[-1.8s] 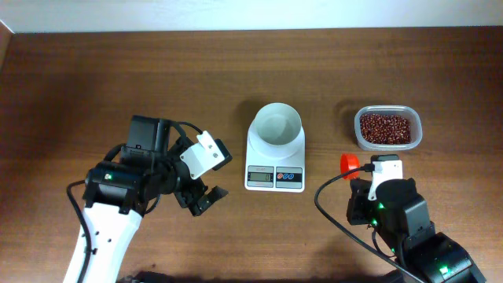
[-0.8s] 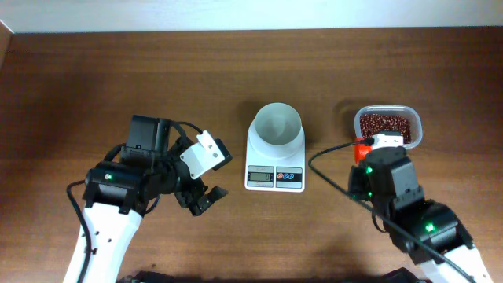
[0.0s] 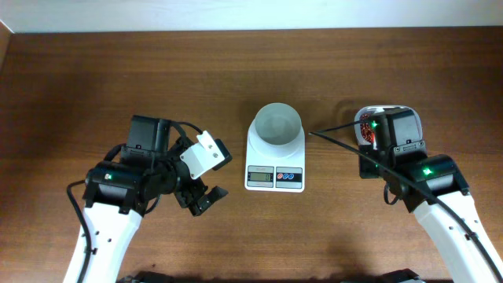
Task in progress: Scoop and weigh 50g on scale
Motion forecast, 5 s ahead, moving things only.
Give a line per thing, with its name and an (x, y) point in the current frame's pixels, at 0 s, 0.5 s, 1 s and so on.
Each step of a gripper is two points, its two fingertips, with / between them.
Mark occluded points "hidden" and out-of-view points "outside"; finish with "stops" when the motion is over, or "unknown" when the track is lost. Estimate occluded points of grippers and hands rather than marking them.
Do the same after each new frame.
red measuring scoop: (376, 138) hidden hidden hidden hidden hidden (399, 132) (402, 132) (406, 129) (410, 126) (410, 125)
robot's right gripper: (377, 152)/(377, 152) (391, 135)/(391, 135) (388, 135)/(389, 135) (399, 128)/(399, 128) (403, 131)/(403, 131) (393, 134)/(393, 134) (399, 138)/(399, 138) (405, 138)/(405, 138) (416, 134)/(416, 134) (424, 134)/(424, 134) (423, 134)/(423, 134)

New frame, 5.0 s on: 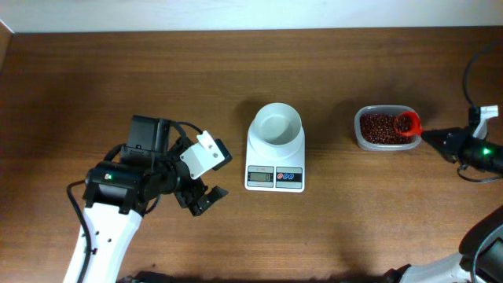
red measuring scoop: (410, 125) (363, 119) (317, 116) (291, 117) (289, 117) (290, 115) (291, 115) (291, 115) (287, 116) (282, 118) (280, 119)
robot's right gripper: (423, 134)/(423, 134) (403, 121)/(403, 122) (331, 121)/(331, 121) (309, 120)/(309, 120) (304, 121)/(304, 121) (305, 120)/(305, 120) (306, 120)/(306, 120) (308, 118)/(308, 118) (306, 119)/(306, 119) (297, 123)/(297, 123) (297, 123)/(297, 123)

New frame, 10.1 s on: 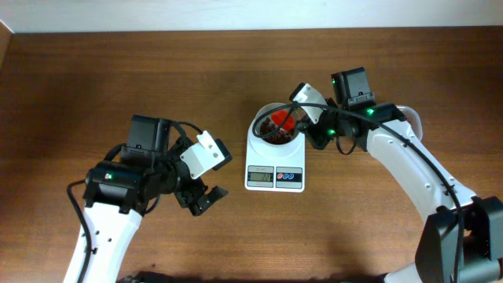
red measuring scoop: (284, 120) (288, 106) hidden hidden (390, 132) (390, 132) (391, 132) (392, 133) (396, 133) (403, 130) (403, 123)
robot's right gripper: (297, 126)/(297, 126) (302, 116)/(302, 116) (384, 127)/(384, 127) (395, 137)/(395, 137) (387, 136)/(387, 136) (389, 137)/(389, 137) (399, 135)/(399, 135) (399, 136)/(399, 136) (404, 138)/(404, 138) (409, 136)/(409, 136) (417, 133)/(417, 133)

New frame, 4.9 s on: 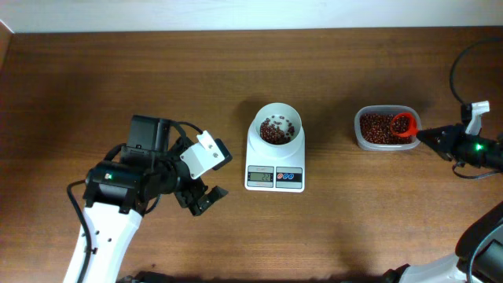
red measuring scoop: (406, 126) (389, 114) (326, 114) (293, 114) (292, 112) (291, 111) (291, 111) (291, 112) (288, 114) (286, 116) (283, 118)
robot's right gripper: (418, 134)/(418, 134) (410, 123)/(410, 123) (335, 120)/(335, 120) (307, 120)/(307, 120) (307, 118)/(307, 118) (307, 116)/(307, 116) (307, 117)/(307, 117) (307, 117)/(307, 117) (309, 119)/(309, 119) (299, 123)/(299, 123) (299, 123)/(300, 123)

